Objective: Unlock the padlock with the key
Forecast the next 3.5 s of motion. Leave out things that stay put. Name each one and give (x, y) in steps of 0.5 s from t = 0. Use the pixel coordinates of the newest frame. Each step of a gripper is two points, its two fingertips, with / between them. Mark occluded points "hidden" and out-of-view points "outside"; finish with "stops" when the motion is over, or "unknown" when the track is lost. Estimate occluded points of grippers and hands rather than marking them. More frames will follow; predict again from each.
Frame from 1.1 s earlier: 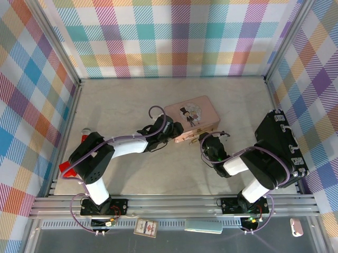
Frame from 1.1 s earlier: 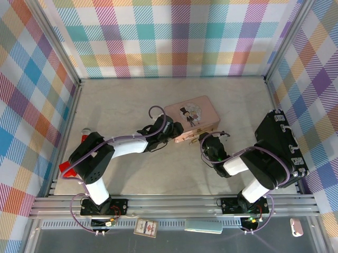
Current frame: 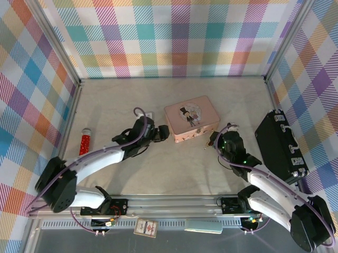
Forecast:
brass padlock with key: (209, 141) (210, 156) (208, 161) stops
robot's left gripper: (152, 130)/(166, 129) (128, 137)/(144, 136) (122, 140)/(139, 138) (116, 138)/(136, 137) (103, 131)/(123, 127) (99, 127)/(118, 124) (105, 126)/(123, 124) (105, 126)/(123, 124)
robot's right gripper: (213, 133)/(214, 133) (212, 149)/(212, 149) (206, 153)/(208, 153) (204, 149)/(211, 150) (210, 133)/(229, 132) (223, 131)/(242, 130) (223, 126)/(240, 125) (224, 121)/(242, 121)

